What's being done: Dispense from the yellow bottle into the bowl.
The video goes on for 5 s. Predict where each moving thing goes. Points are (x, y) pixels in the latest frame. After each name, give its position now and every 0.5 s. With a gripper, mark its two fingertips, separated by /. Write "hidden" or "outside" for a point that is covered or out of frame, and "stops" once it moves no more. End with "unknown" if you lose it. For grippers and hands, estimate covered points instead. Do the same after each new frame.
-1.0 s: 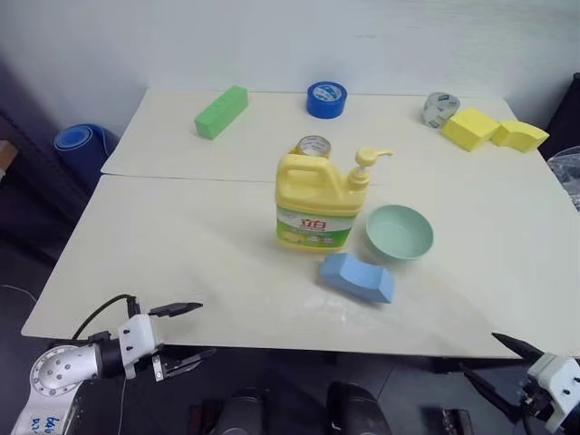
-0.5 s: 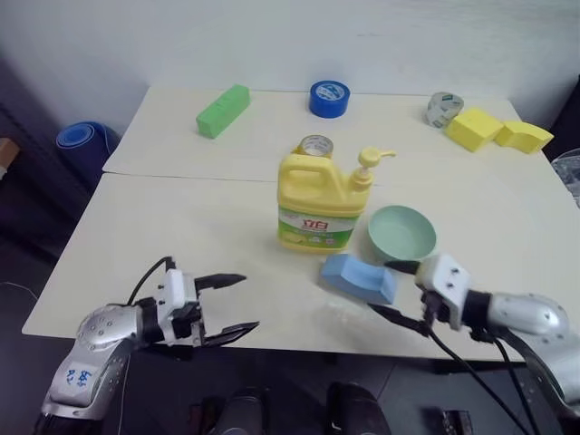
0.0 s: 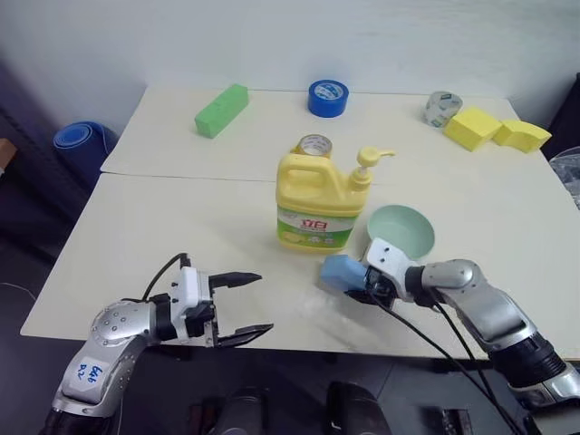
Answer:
blue foam arch block: (357, 277) (425, 239) (483, 226) (473, 233) stops
light green bowl: (399, 232) (399, 232) (399, 232) (399, 232) (403, 223) (412, 194) (416, 171) (415, 166) (414, 161) (412, 163) (416, 219)
left gripper: (262, 276)/(274, 325) (282, 256)/(296, 304) (290, 239)/(308, 285) (285, 235)/(302, 281) (293, 184)/(311, 227) (340, 115)/(352, 141) (391, 123)/(394, 128) (394, 134)/(396, 138) (396, 145)/(399, 149) (395, 149)/(398, 153) (350, 144)/(353, 149)
right gripper: (355, 275)/(344, 291) (434, 225)/(410, 245) (473, 208)/(454, 216) (383, 225)/(361, 246) (377, 232)/(365, 241) (394, 211)/(385, 220) (397, 192)/(387, 203) (395, 188)/(385, 198) (394, 184)/(384, 194) (393, 185)/(382, 195) (402, 236)/(391, 242)

